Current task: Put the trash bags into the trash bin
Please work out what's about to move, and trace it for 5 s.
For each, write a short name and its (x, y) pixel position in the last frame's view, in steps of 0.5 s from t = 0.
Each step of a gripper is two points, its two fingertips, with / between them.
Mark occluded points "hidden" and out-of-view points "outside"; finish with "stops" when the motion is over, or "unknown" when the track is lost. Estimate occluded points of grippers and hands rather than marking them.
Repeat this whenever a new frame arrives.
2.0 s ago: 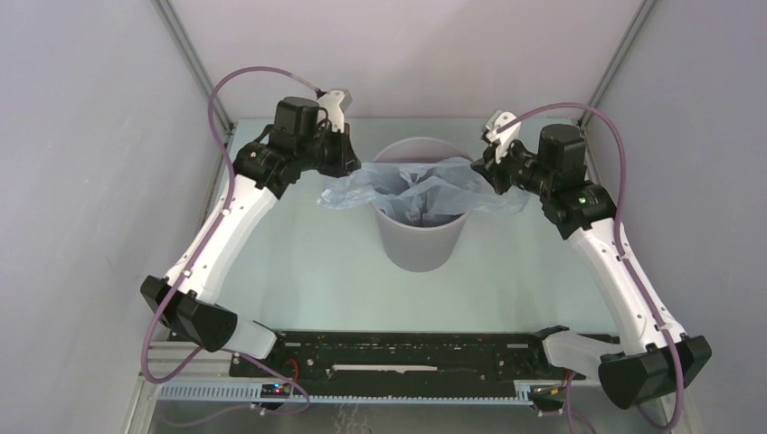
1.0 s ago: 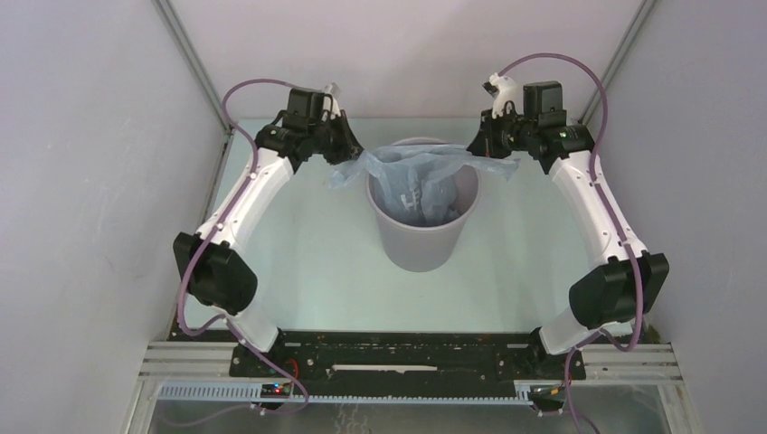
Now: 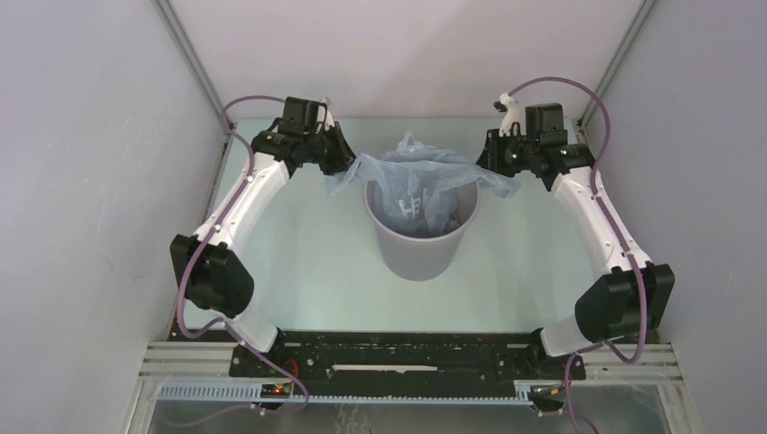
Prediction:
translucent blue trash bag: (417, 183) (417, 185) (417, 186) (416, 186) (417, 186) (419, 188) (422, 192) (424, 197) (426, 204) stops
robot's left gripper: (363, 168)/(363, 168) (331, 186)/(357, 176) (300, 169)/(330, 149) (306, 200)/(324, 166) (341, 199)/(347, 173) (342, 190)/(342, 190) (346, 210)/(346, 210) (345, 218)/(345, 218) (339, 236)/(339, 236) (332, 247)/(332, 247) (329, 245)/(329, 245)
robot's right gripper: (474, 170)/(477, 170) (479, 166)/(502, 168) (500, 149)/(530, 163) (517, 163)/(541, 187) (487, 166)/(495, 192) (493, 183)/(493, 183) (489, 198)/(489, 198) (494, 211)/(494, 211) (498, 227)/(498, 227) (500, 236)/(500, 236) (502, 235)/(502, 235)

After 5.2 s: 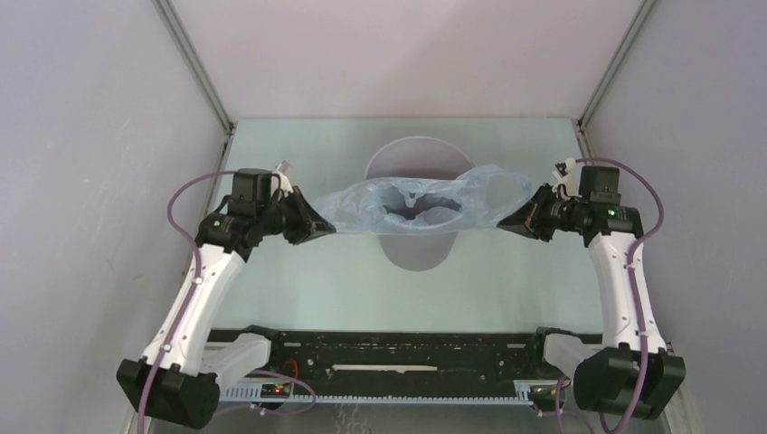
translucent blue trash bag: (424, 203) (422, 198) (422, 197) (429, 195) (433, 191) (430, 182) (424, 176) stops
robot's left gripper: (332, 228)/(332, 228) (324, 217)/(336, 209) (319, 201)/(343, 191) (332, 194)/(351, 188) (342, 191)/(357, 186) (350, 175)/(350, 175) (343, 175)/(343, 175) (343, 197)/(343, 197) (349, 207)/(349, 207) (349, 211)/(349, 211) (357, 219)/(357, 219)
robot's right gripper: (501, 224)/(501, 224) (499, 210)/(508, 219) (503, 196)/(530, 201) (495, 174)/(522, 156) (479, 151)/(479, 150) (473, 133)/(473, 133) (465, 121)/(465, 121) (452, 125)/(452, 125) (445, 129)/(445, 129) (446, 141)/(446, 141) (448, 147)/(455, 150)

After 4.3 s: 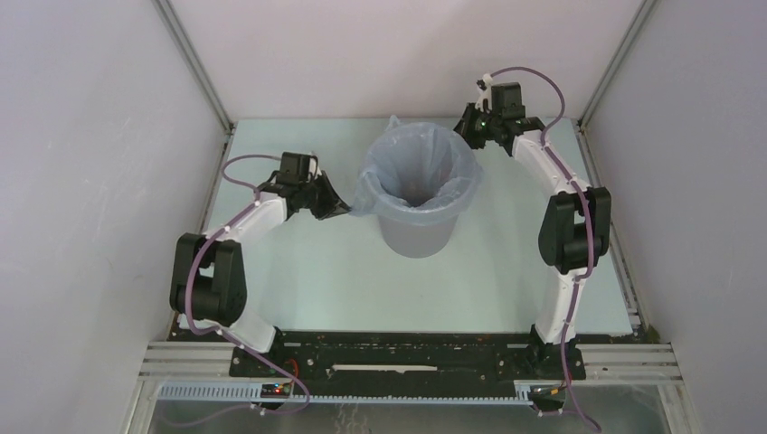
robot's left gripper: (349, 209)/(349, 209) (353, 216)/(353, 216) (357, 222)/(357, 222) (359, 221)/(359, 221) (360, 221)/(360, 221) (363, 218)/(363, 218) (365, 215)/(365, 215) (365, 220)/(365, 220) (361, 223)/(361, 222) stops
robot's right gripper: (445, 141)/(445, 141) (450, 152)/(450, 152) (463, 140)/(481, 150) (468, 168)/(487, 180) (476, 179)/(477, 183) (473, 173)/(471, 186) (457, 195)/(455, 202) (505, 159)/(511, 180) (411, 150)/(433, 146) (401, 199)/(412, 194) (400, 220)/(416, 214)

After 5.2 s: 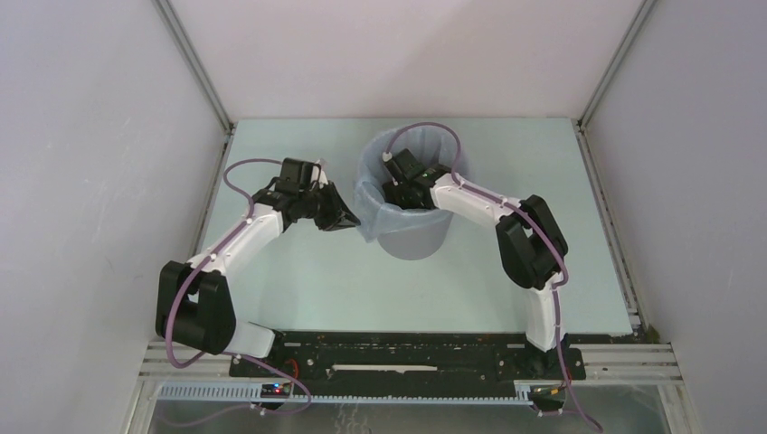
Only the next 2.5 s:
robot's left gripper: (357, 223)/(359, 222) (356, 225)/(358, 224) (349, 228)/(357, 224) (302, 229)/(330, 212) (204, 123)/(241, 105) (140, 121)/(186, 102)
robot's right gripper: (399, 219)/(416, 212) (395, 193)/(419, 185) (412, 178)/(436, 172) (408, 158)/(443, 148) (541, 134)/(587, 132) (575, 135)/(622, 140)

